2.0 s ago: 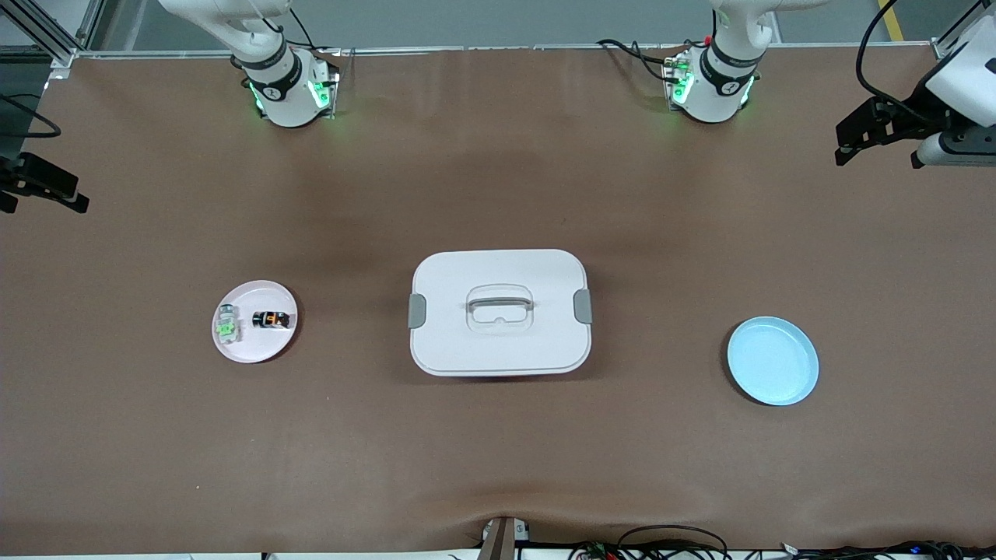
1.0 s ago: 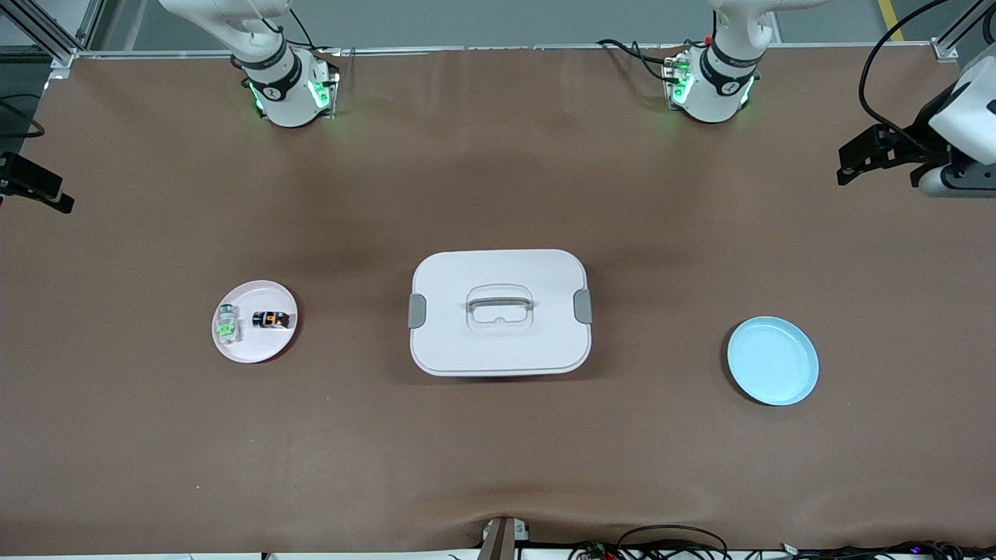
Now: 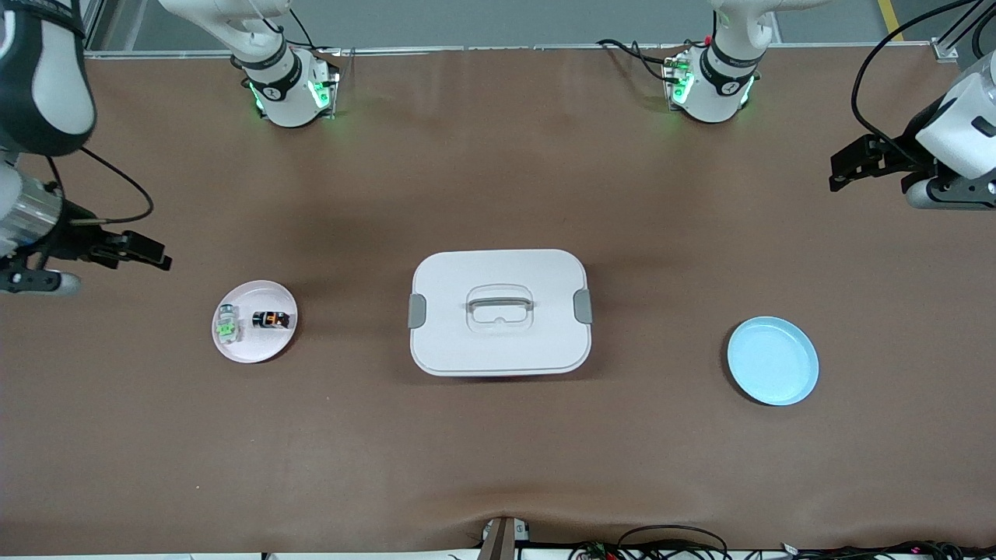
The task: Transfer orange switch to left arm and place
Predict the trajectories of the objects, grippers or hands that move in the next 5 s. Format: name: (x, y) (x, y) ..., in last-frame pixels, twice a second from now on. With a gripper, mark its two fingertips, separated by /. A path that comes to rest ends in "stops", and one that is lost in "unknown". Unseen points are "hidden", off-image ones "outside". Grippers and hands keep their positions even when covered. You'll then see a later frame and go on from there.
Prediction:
orange and black switch: (271, 319) (271, 319) (271, 319) (271, 319) (271, 319) (271, 319) (269, 318) (277, 311) (333, 296) (413, 270) (484, 252)
robot's left gripper: (834, 186)/(900, 188) (832, 186)/(898, 188) (830, 187)/(895, 189) (829, 187)/(893, 189) (828, 187)/(893, 189) (828, 187)/(893, 189) (826, 187)/(891, 189) (817, 186)/(882, 189) (762, 179)/(824, 180) (701, 163)/(759, 168) (615, 174)/(666, 177)
robot's right gripper: (116, 263)/(165, 264) (190, 283)/(233, 283) (224, 309)/(265, 309) (242, 319)/(281, 319) (245, 321)/(284, 321) (256, 322)/(285, 322) (253, 322)/(282, 322) (256, 305)/(284, 313) (325, 277)/(347, 299) (415, 244)/(433, 274) (489, 225)/(502, 259)

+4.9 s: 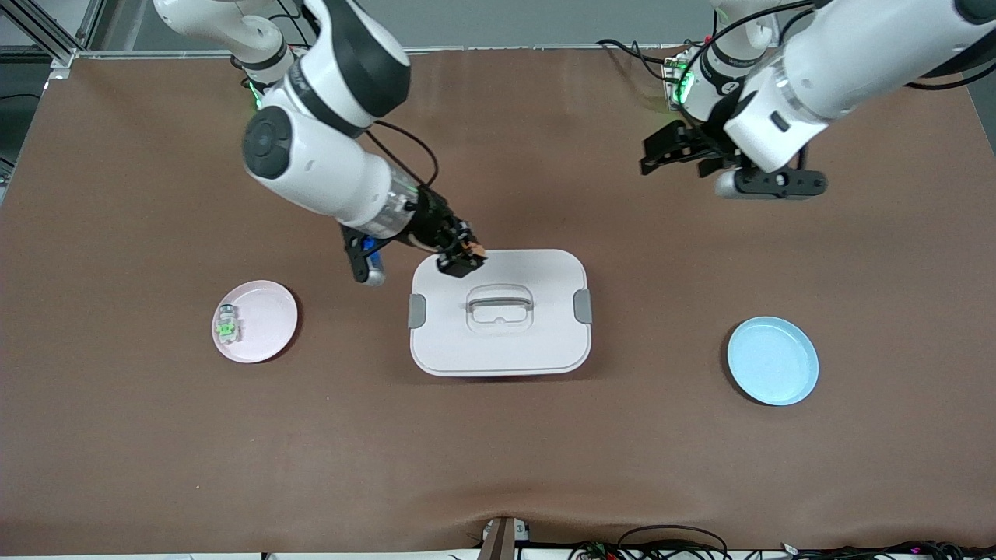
orange and black switch: (470, 252) (519, 251) (567, 249) (582, 245) (594, 240) (600, 242) (619, 251) (646, 260) (720, 276) (754, 292) (771, 322)
robot's left gripper: (643, 168)/(695, 171) (584, 192)/(631, 194) (587, 211)/(627, 212) (589, 229)/(623, 228) (576, 233)/(607, 234) (580, 234)/(596, 235) (590, 239)/(608, 241) (624, 252)/(644, 254) (707, 266)/(728, 272) (748, 281)/(768, 292) (772, 312)/(787, 328)
robot's right gripper: (465, 230)/(479, 264) (535, 231)/(544, 267) (571, 223)/(577, 262) (584, 216)/(587, 256) (600, 211)/(600, 252) (603, 213)/(603, 254) (607, 211)/(606, 257) (587, 208)/(597, 259) (536, 230)/(575, 259) (456, 278)/(511, 280) (335, 311)/(391, 292)

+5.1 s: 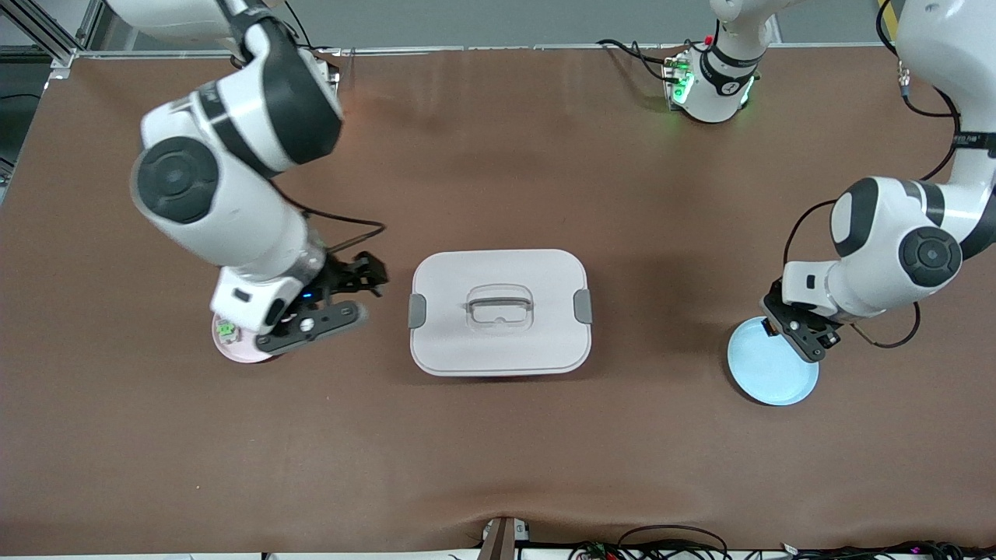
orange and black switch: (773, 327) (767, 342) (767, 353) stops
robot's left gripper: (772, 316)/(786, 333) (764, 334)/(772, 352) (765, 345)/(773, 364) (779, 342)/(809, 381) (801, 320)/(848, 352) (803, 276)/(867, 290) (812, 234)/(881, 239) (822, 196)/(890, 194) (829, 177)/(897, 172) (833, 184)/(900, 178) (832, 186)/(899, 180)
robot's right gripper: (317, 311)/(373, 292) (206, 299)/(265, 288) (125, 287)/(187, 283) (96, 299)/(159, 299) (82, 299)/(145, 301) (62, 283)/(128, 284) (31, 259)/(94, 261) (27, 235)/(91, 237) (34, 233)/(99, 236) (29, 222)/(94, 225) (43, 209)/(106, 212)

